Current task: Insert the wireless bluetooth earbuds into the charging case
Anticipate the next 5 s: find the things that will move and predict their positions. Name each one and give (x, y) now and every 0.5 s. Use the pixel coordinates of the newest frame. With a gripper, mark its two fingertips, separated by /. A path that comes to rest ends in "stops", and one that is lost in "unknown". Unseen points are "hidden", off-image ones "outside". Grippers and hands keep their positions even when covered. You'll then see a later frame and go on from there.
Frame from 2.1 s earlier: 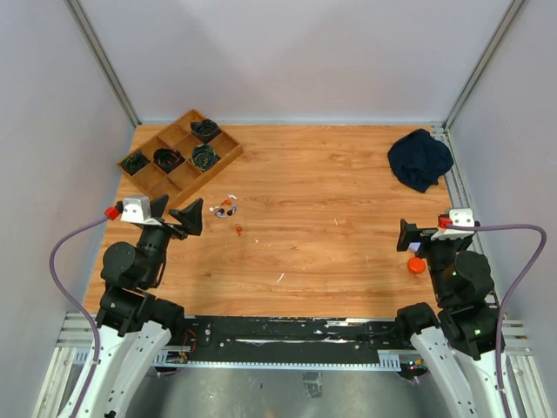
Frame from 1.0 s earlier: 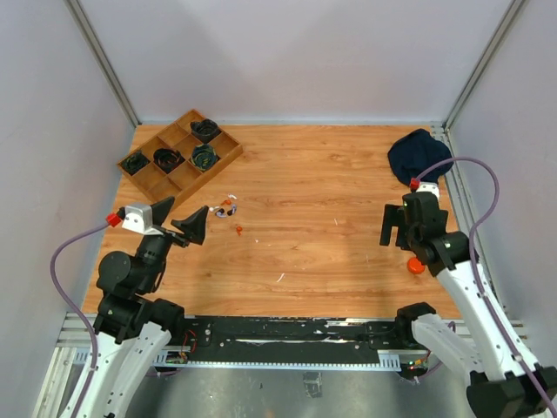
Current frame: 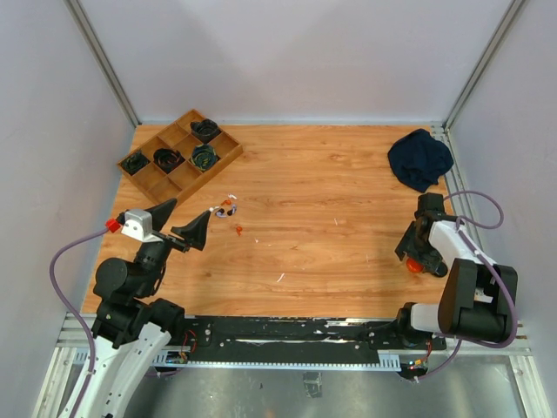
orange charging case: (415, 265) (405, 259) (376, 247) (345, 241) (337, 243) (331, 243) (330, 242) (330, 242) (330, 242) (329, 242) hidden
robot's left gripper: (177, 199)/(209, 209) (178, 199)/(209, 210) (179, 199)/(210, 210) (182, 199)/(213, 210) (184, 199)/(214, 210) (186, 199)/(216, 210) (197, 200)/(225, 211) (218, 207)/(243, 213) (234, 219)/(255, 222) (241, 222)/(259, 225) (244, 226)/(261, 228)
robot's right gripper: (404, 259)/(424, 270) (402, 259)/(417, 267) (365, 242)/(381, 245) (337, 243)/(353, 242) (327, 247)/(348, 244) (312, 254)/(335, 247) (319, 248)/(338, 235) (319, 249)/(336, 237) (318, 248)/(334, 237) (318, 252)/(333, 241) (320, 252)/(334, 243)

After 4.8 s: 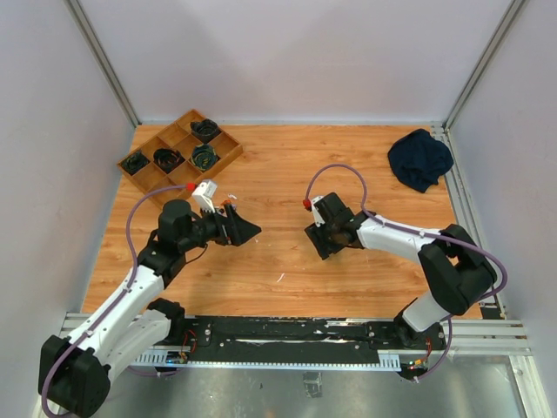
robot's left gripper: (243, 226)/(260, 228) (246, 227)/(262, 229) (254, 228)/(269, 229) (267, 227)/(280, 229) (278, 230)/(287, 232) (284, 229)/(289, 230) (284, 223)/(287, 225) (282, 224)/(284, 230) (286, 230)/(287, 237) (286, 233)/(287, 240) (287, 235)/(288, 242)
robot's right gripper: (320, 253)/(334, 243) (320, 249)/(333, 242) (311, 241)/(323, 232) (290, 240)/(299, 227) (283, 235)/(292, 221) (280, 237)/(288, 222) (280, 247)/(291, 220) (291, 253)/(300, 218) (288, 250)/(291, 224) (286, 251)/(286, 229) (286, 247)/(286, 234)

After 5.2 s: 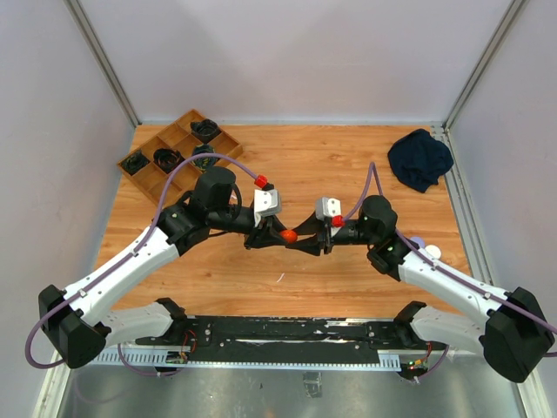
orange charging case: (288, 236) (287, 235) (286, 234) (286, 233) (289, 233) (296, 230) (304, 228) stops
robot's left gripper: (288, 236)/(288, 243) (287, 235)/(287, 242) (282, 219)/(286, 244) (278, 211)/(285, 236) (273, 201)/(284, 227) (248, 192)/(274, 207) (224, 225)/(251, 223) (228, 232)/(245, 230) (238, 226)/(250, 225) (240, 230)/(252, 231) (240, 230)/(250, 231)
robot's right gripper: (286, 245)/(285, 235) (285, 244)/(284, 236) (285, 243)/(285, 235) (285, 241)/(285, 233) (286, 243)/(286, 236) (296, 239)/(298, 233) (302, 238)/(305, 232) stops

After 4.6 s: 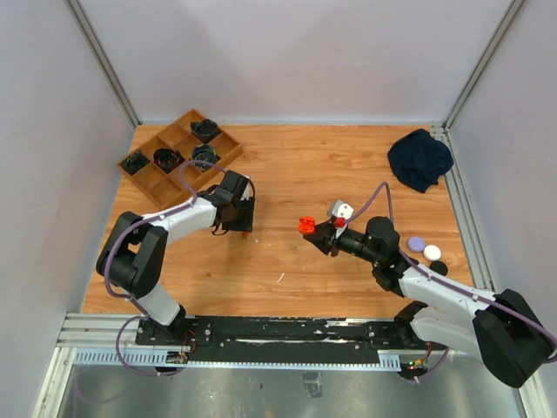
orange charging case: (306, 226) (307, 226) (307, 226) (307, 226) (307, 225) (306, 223) (302, 218) (299, 216) stops
orange earbud: (245, 234) (245, 235) (245, 235) (245, 235) (246, 236) (246, 238) hidden (281, 206) (289, 209) (295, 211) (296, 212)
robot's left gripper: (239, 229)/(251, 229) (240, 231)/(250, 232) (243, 231)/(250, 232) (244, 232)/(251, 233) (245, 232)/(250, 233) (252, 219)/(257, 220) (265, 201)/(270, 202) (278, 204)/(281, 207) (287, 206)/(290, 210) (295, 208)/(297, 212) (295, 210)/(297, 214)
robot's right gripper: (304, 235)/(307, 229) (304, 234)/(307, 229) (304, 235)/(307, 229) (305, 234)/(308, 228) (305, 235)/(308, 229) (304, 232)/(307, 226) (300, 227)/(303, 221) (295, 225)/(297, 219) stops

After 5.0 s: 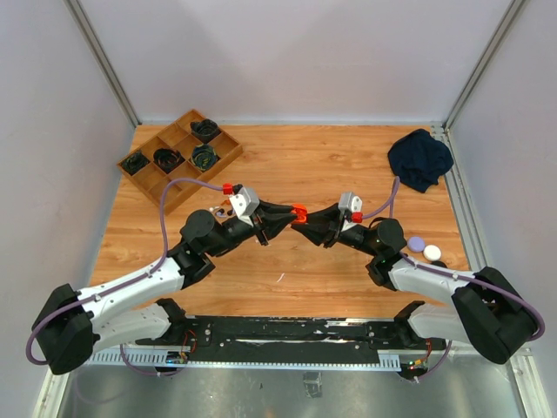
orange charging case: (298, 214) (298, 213) (299, 212) (299, 212) (300, 211) (301, 210) (302, 212) (303, 217) (305, 220) stops
orange earbud: (296, 212) (296, 214) (296, 215) (296, 215) (296, 214) (297, 212) (298, 214) (300, 218) (302, 222) stops
robot's left gripper: (294, 210)/(297, 214) (294, 211)/(297, 216) (291, 210)/(298, 224) (281, 202)/(296, 218) (284, 201)/(301, 218) (279, 201)/(297, 214) (269, 201)/(290, 213) (240, 197)/(269, 202) (220, 193)/(250, 194) (214, 186)/(242, 187) (215, 194)/(240, 196)
robot's right gripper: (292, 223)/(295, 217) (293, 223)/(295, 216) (293, 223)/(295, 216) (294, 221)/(297, 214) (295, 220)/(297, 213) (295, 220)/(298, 213) (296, 220)/(298, 213) (299, 225)/(302, 218) (301, 227)/(304, 221) stops

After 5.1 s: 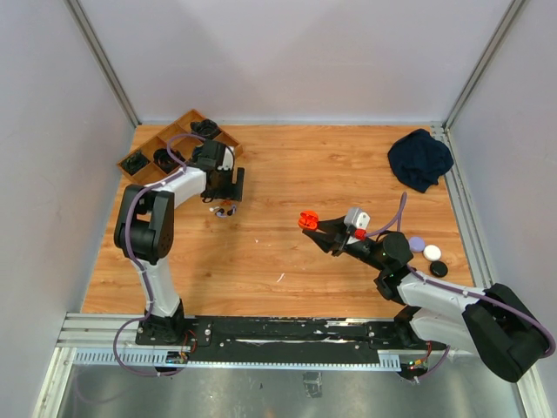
orange charging case: (308, 221) (309, 221) (309, 220) (309, 220) (309, 220) (309, 220) (309, 219) (308, 218) (305, 215) (303, 212) (301, 212)
orange earbud: (305, 223) (305, 222) (305, 222) (305, 222) (305, 222) (305, 222) (305, 221) (305, 219) (302, 217) (299, 214) (298, 213)
orange earbud: (226, 202) hidden (227, 201) (227, 201) (227, 201) (227, 201) (227, 201) (226, 200) hidden (273, 198) (284, 203)
robot's left gripper: (217, 197)/(240, 198) (223, 203)/(239, 203) (222, 206)/(237, 205) (223, 201)/(233, 199) (223, 202)/(231, 201) (225, 202)/(230, 201) (224, 203)/(228, 202) (229, 191)/(233, 191) (250, 183)/(255, 183) (263, 192)/(267, 193) (283, 202)/(287, 205)

